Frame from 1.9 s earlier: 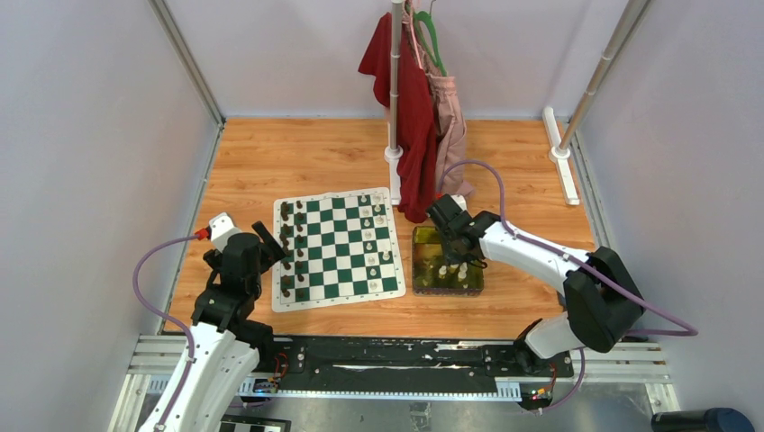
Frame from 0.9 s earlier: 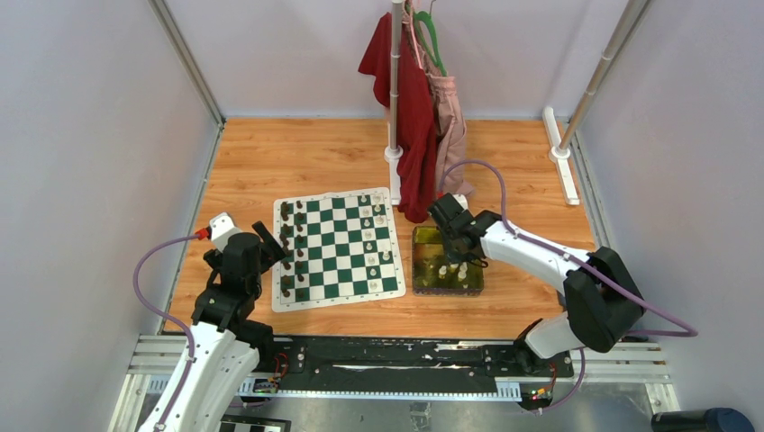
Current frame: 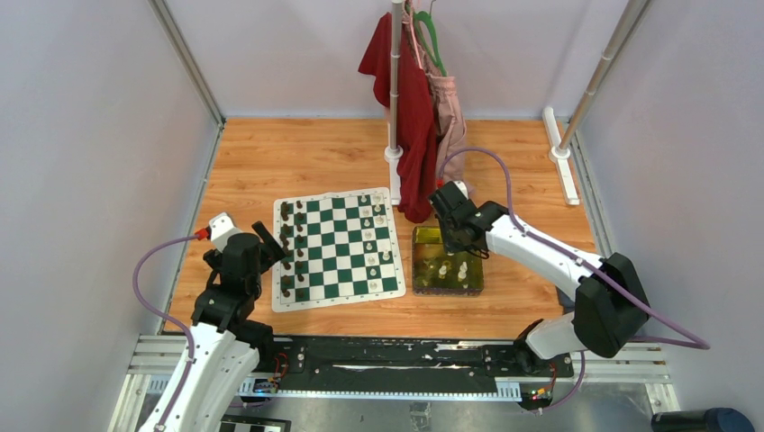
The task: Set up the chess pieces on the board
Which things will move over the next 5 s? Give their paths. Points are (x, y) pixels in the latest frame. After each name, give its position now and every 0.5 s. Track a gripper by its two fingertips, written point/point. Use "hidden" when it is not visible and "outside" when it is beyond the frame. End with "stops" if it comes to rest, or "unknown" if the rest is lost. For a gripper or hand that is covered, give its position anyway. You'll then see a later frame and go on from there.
white chess piece: (451, 253) hidden hidden hidden hidden hidden (383, 226) stops
robot's right gripper: (452, 246)/(455, 245) (449, 243)/(452, 242) (440, 238)/(443, 237) (425, 232)/(428, 231) (405, 222)/(408, 221) (390, 221)/(393, 219) (384, 222)/(386, 220) (382, 224)/(385, 223) stops

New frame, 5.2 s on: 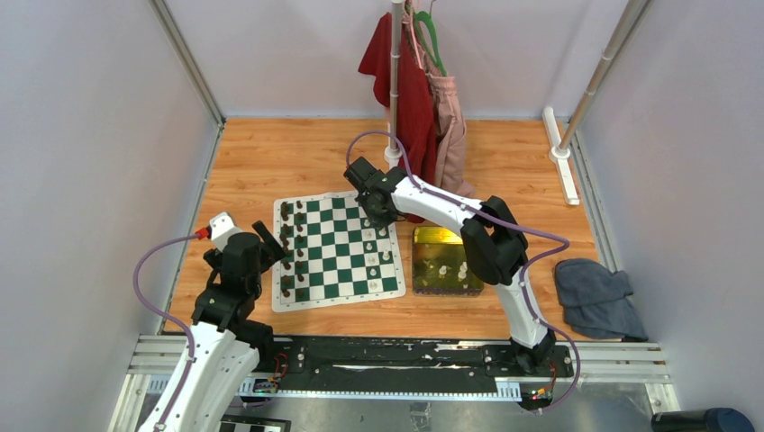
robot's right gripper: (381, 227)/(384, 226) (381, 227)/(383, 227) (382, 232)/(384, 231) (382, 234)/(383, 233) (383, 237)/(385, 236) (385, 240)/(387, 240) (382, 243)/(390, 238) (382, 243)/(391, 237) (385, 248)/(393, 243) stops

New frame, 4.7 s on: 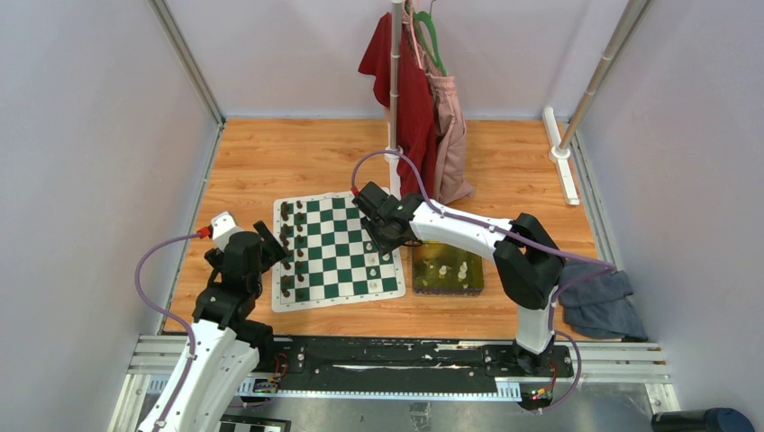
robot's right gripper: (383, 250)/(390, 246) (381, 250)/(388, 245) (381, 251)/(388, 247) (381, 253)/(387, 249) (380, 253)/(385, 250) (382, 255)/(385, 253) (380, 247)/(383, 245) (371, 230)/(374, 228) (375, 224)/(378, 223) stops

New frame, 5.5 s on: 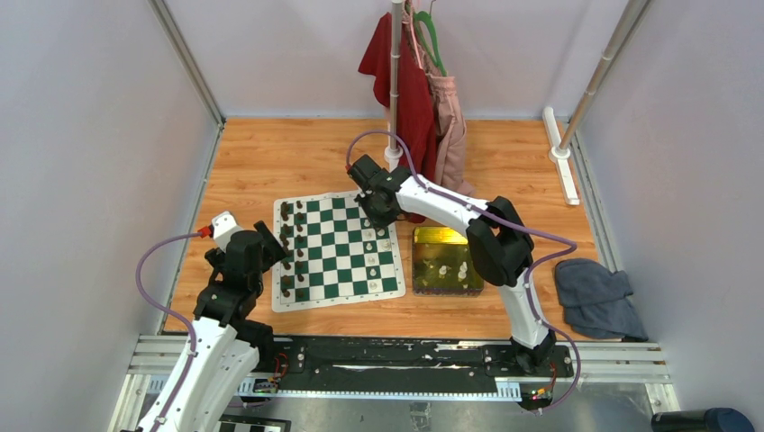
robot's right gripper: (379, 229)/(381, 227) (380, 229)/(383, 227) (380, 230)/(383, 228) (379, 230)/(383, 228) (379, 231)/(386, 227) (379, 231)/(387, 227) (377, 229)/(387, 224) (376, 212)/(386, 206) (411, 217)/(422, 211) (440, 255)/(453, 251) (437, 263)/(451, 258)

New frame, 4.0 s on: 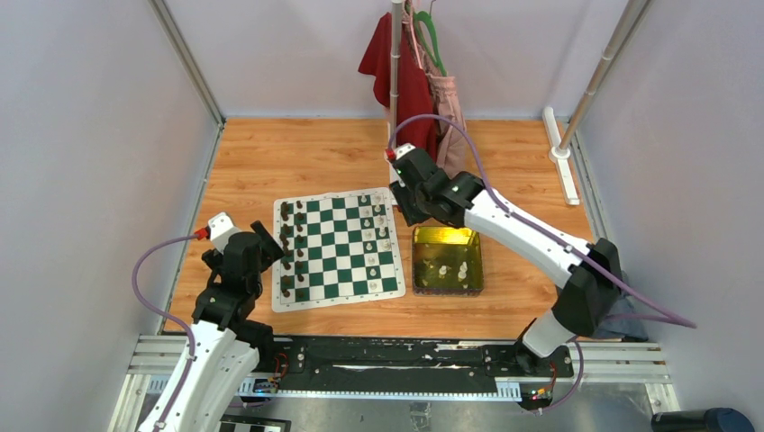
robot's right gripper: (407, 214)/(418, 208) (439, 253)/(452, 248) (437, 263)/(452, 258) (438, 266)/(451, 262) (439, 266)/(450, 263) (442, 266)/(447, 265) (443, 265)/(445, 265) (438, 255)/(441, 254) (424, 251)/(427, 250) (403, 269)/(405, 267) (393, 277)/(395, 275)

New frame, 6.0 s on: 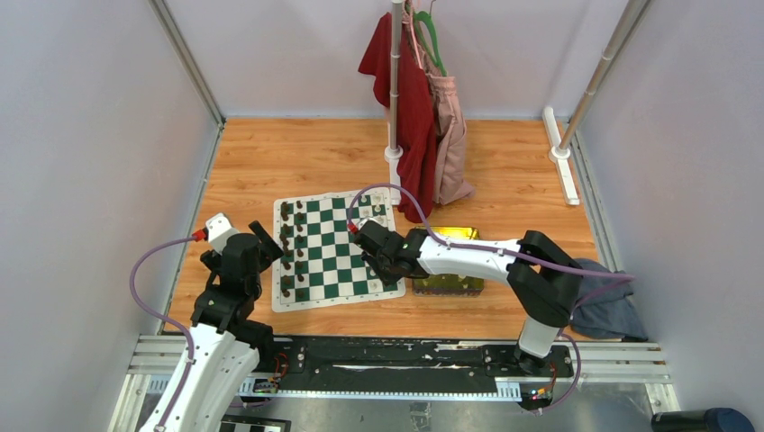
robot's right gripper: (384, 278)/(387, 277) (387, 281)/(388, 279) (385, 282)/(389, 278) (384, 283)/(391, 277) (379, 277)/(387, 271) (385, 256)/(394, 249) (439, 245)/(450, 240) (458, 253)/(469, 250) (462, 258)/(471, 256) (462, 261)/(469, 260) (464, 262)/(466, 261)

